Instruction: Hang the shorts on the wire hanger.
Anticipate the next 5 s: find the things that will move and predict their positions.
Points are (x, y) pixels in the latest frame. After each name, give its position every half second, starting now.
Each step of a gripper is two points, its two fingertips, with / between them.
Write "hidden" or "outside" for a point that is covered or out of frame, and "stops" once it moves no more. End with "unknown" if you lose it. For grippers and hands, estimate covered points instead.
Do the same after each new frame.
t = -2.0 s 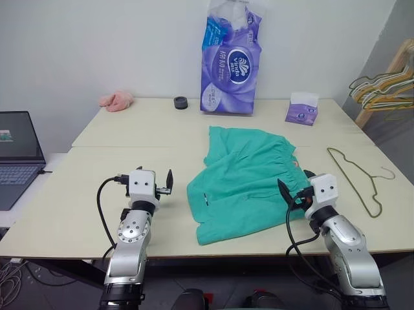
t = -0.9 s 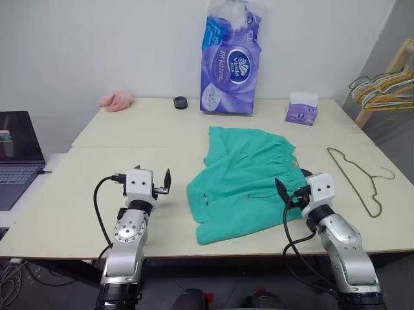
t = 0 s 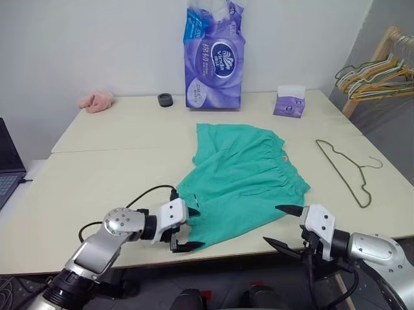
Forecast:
green shorts: (239, 182) (241, 182) (240, 179) (238, 176) (231, 148) (219, 101) (208, 55) (216, 117) (213, 183) (226, 200) (226, 208)
olive green wire hanger: (349, 170) (351, 171) (347, 170) (343, 169) (343, 167) (345, 164) (346, 161) (336, 155) (339, 167) (346, 170) (346, 170)
left gripper: (201, 214)/(206, 243) (208, 220)/(212, 244) (206, 217)/(209, 232) (203, 214)/(205, 219) (189, 168)/(191, 172) (169, 91)/(171, 94) (149, 13)/(151, 17) (163, 104)/(164, 108) (162, 236)/(163, 240) (170, 252)/(171, 256) (174, 263)/(175, 268)
right gripper: (275, 207)/(263, 237) (281, 205)/(268, 234) (281, 194)/(275, 211) (281, 183)/(282, 187) (272, 146)/(274, 148) (256, 79)/(258, 82) (241, 13)/(242, 17) (262, 108)/(262, 112) (259, 196)/(261, 201) (283, 230)/(283, 234) (289, 236)/(290, 244)

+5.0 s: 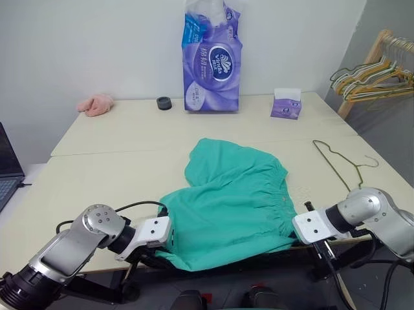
green shorts: (226, 208) (228, 218) (224, 218) (219, 219) stops
olive green wire hanger: (346, 170) (346, 170) (340, 167) (331, 163) (324, 161) (317, 160) (305, 150) (267, 146) (232, 146) (228, 147) (225, 148)
left gripper: (174, 263)/(175, 268) (190, 232)/(187, 268) (227, 187)/(231, 220) (252, 167)/(260, 200) (252, 165)/(260, 196) (242, 159)/(252, 186) (217, 139)/(232, 161) (198, 145)/(211, 164) (184, 152)/(194, 169) (189, 162)/(196, 174) (194, 173)/(197, 180)
right gripper: (289, 236)/(290, 244) (282, 203)/(289, 231) (334, 185)/(332, 197) (353, 176)/(349, 181) (346, 177)/(342, 182) (342, 180)/(339, 183) (334, 174)/(332, 176) (305, 154)/(303, 157) (277, 139)/(276, 142) (274, 143)/(272, 152) (272, 146)/(269, 162)

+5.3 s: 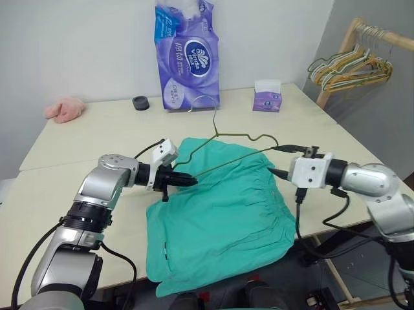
olive green wire hanger: (223, 149) (238, 165) (243, 178) (241, 181) (241, 179) (262, 175) (325, 189) (318, 189) (312, 189) (306, 187) (308, 189)
left gripper: (197, 180)/(198, 183) (203, 184)/(204, 187) (205, 190)/(206, 193) (203, 191)/(204, 194) (212, 177)/(212, 196) (179, 168)/(184, 185) (200, 174)/(204, 191) (203, 168)/(207, 186) (205, 162)/(210, 180) (206, 157)/(211, 176) (203, 154)/(209, 173)
right gripper: (270, 148)/(267, 168) (280, 162)/(271, 193) (274, 184)/(271, 201) (272, 200)/(272, 204) (274, 204)/(273, 207) (289, 207)/(289, 211) (345, 229)/(344, 232) (337, 229)/(336, 232) (330, 229)/(328, 232) (323, 227)/(321, 230) (328, 229)/(327, 232)

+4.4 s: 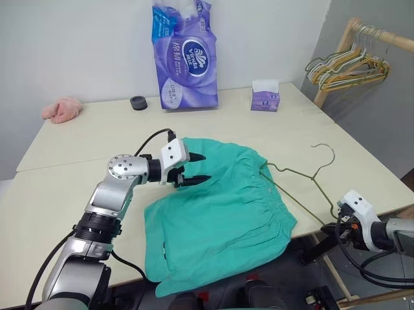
green shorts: (216, 217) (216, 217) (215, 218) (215, 217) (215, 216) (210, 220) (206, 223) stops
olive green wire hanger: (306, 187) (308, 188) (310, 188) (290, 178) (271, 167) (250, 171) (234, 174) (228, 177) (230, 179) (233, 178) (231, 175)
left gripper: (206, 158)/(212, 176) (204, 155)/(209, 173) (202, 153)/(208, 172) (202, 148)/(209, 166) (202, 143)/(209, 161) (205, 146)/(207, 171) (205, 155)/(205, 182) (203, 172)/(204, 188) (204, 183)/(206, 188) stops
right gripper: (322, 226)/(320, 229) (327, 229)/(326, 232) (332, 228)/(331, 231) (309, 214)/(309, 218) (290, 200)/(289, 203) (277, 195)/(276, 198) (268, 191)/(267, 195) (267, 189)/(265, 194) (280, 181)/(278, 196) (300, 184)/(291, 210) (292, 208)/(274, 222)

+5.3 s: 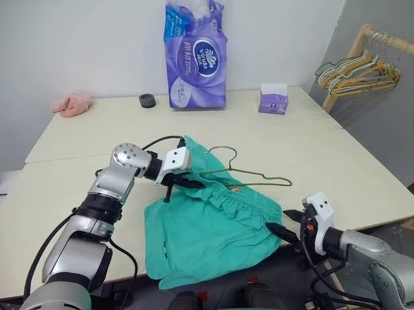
green shorts: (207, 222) (209, 222) (214, 222) (215, 219) (216, 215) (217, 214) (219, 215) (221, 216) (224, 215) (227, 215) (245, 215)
olive green wire hanger: (230, 175) (231, 172) (223, 183) (220, 186) (220, 185) (222, 185) (227, 187) (231, 188) (233, 185) (236, 183) (253, 181)
left gripper: (204, 182)/(206, 187) (205, 180)/(207, 184) (196, 188)/(197, 192) (194, 189)/(195, 192) (195, 185)/(196, 189) (198, 185)/(199, 189) (202, 188)/(203, 192) (205, 186)/(206, 192) (205, 178)/(207, 189) (206, 170)/(208, 185) (193, 160)/(197, 177)
right gripper: (283, 212)/(265, 223) (278, 210)/(276, 212) (284, 206)/(283, 209) (278, 200)/(277, 203) (267, 190)/(265, 194) (268, 188)/(264, 196) (282, 190)/(272, 208) (280, 189)/(269, 209) (275, 192)/(268, 204) (270, 195)/(267, 200) (285, 199)/(283, 203)

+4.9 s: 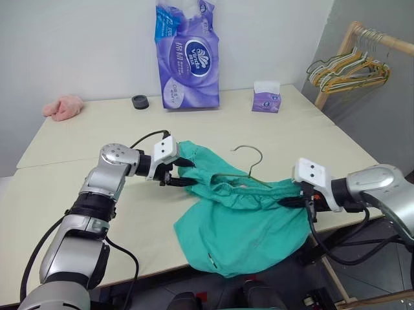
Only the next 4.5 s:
green shorts: (239, 214) (270, 220) (274, 213) (330, 203) (387, 193) (413, 181) (413, 191) (413, 185) (413, 183) (413, 181)
olive green wire hanger: (246, 182) (279, 178) (294, 173) hidden hidden hidden hidden hidden hidden hidden
left gripper: (195, 165)/(198, 182) (186, 140)/(193, 155) (209, 152)/(215, 176) (263, 149)/(271, 180) (317, 146)/(327, 184) (334, 143)/(343, 183) (344, 146)/(352, 187) (356, 145)/(364, 188) (351, 141)/(358, 184) (335, 135)/(344, 174)
right gripper: (279, 198)/(278, 202) (308, 200)/(305, 204) (314, 203)/(312, 207) outside outside outside outside outside outside outside

